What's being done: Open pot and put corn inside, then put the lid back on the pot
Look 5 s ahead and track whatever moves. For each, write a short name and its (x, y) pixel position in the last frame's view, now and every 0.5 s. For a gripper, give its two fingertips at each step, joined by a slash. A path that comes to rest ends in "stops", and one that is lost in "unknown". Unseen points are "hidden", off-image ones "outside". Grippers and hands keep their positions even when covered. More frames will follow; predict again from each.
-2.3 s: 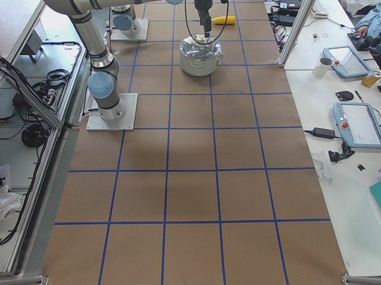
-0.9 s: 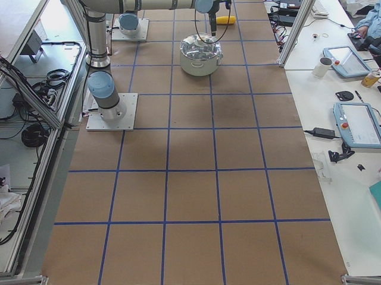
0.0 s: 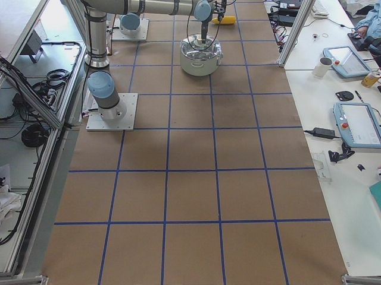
glass pot lid: (201, 48) (201, 48) (201, 48) (201, 48) (203, 51) (210, 63) (218, 74) (220, 79) stops
yellow corn cob: (224, 20) (224, 20) (224, 20) (224, 17) (224, 14) hidden hidden (211, 27) (207, 36) (203, 46) (201, 52)
robot's left gripper: (222, 8)/(222, 15) (221, 12)/(222, 18) (221, 15)/(222, 21) (221, 17)/(222, 20) (219, 8)/(220, 11) (218, 2)/(218, 5) (215, 11)/(216, 14) (208, 25)/(208, 28) (202, 37)/(202, 40) (198, 44)/(198, 47) (199, 46)/(199, 49)
robot's right gripper: (206, 34)/(204, 43) (204, 36)/(202, 45) (204, 37)/(202, 46) (203, 40)/(202, 45) (204, 38)/(204, 43) (215, 38)/(216, 44) (224, 61)/(225, 68) (224, 69)/(225, 76) stops

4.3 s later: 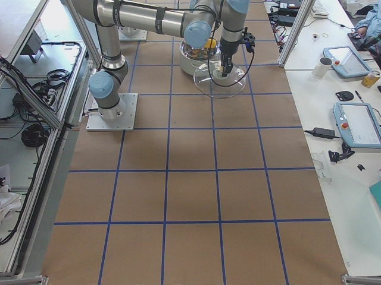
glass pot lid: (220, 80) (220, 79) (220, 78) (219, 71) (214, 60) (207, 50) (202, 41) (201, 43) stops
yellow corn cob: (204, 43) (202, 49) (200, 55) stops
robot's left gripper: (199, 43)/(199, 46) (199, 46)/(198, 49) (199, 41)/(199, 49) (201, 30)/(201, 38) (214, 3)/(216, 11) outside outside outside stops
robot's right gripper: (223, 69)/(224, 76) (223, 69)/(224, 76) (223, 68)/(224, 75) (223, 62)/(224, 69) (219, 45)/(220, 51) (211, 32)/(211, 37) (203, 34)/(203, 39) (204, 36)/(204, 41) (205, 37)/(204, 42) stops

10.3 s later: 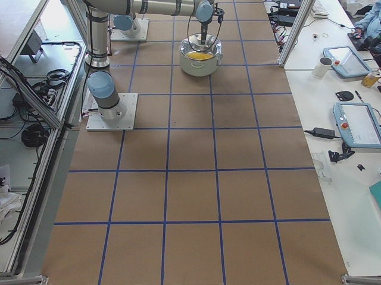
robot's right gripper: (203, 38)/(203, 44) (203, 39)/(202, 44) (201, 38)/(201, 43) (201, 37)/(201, 44) (202, 37)/(201, 44) (201, 39)/(201, 44) (202, 39)/(201, 45) (202, 38)/(202, 45) (210, 32)/(211, 43) (213, 28)/(215, 39) (210, 26)/(214, 36)

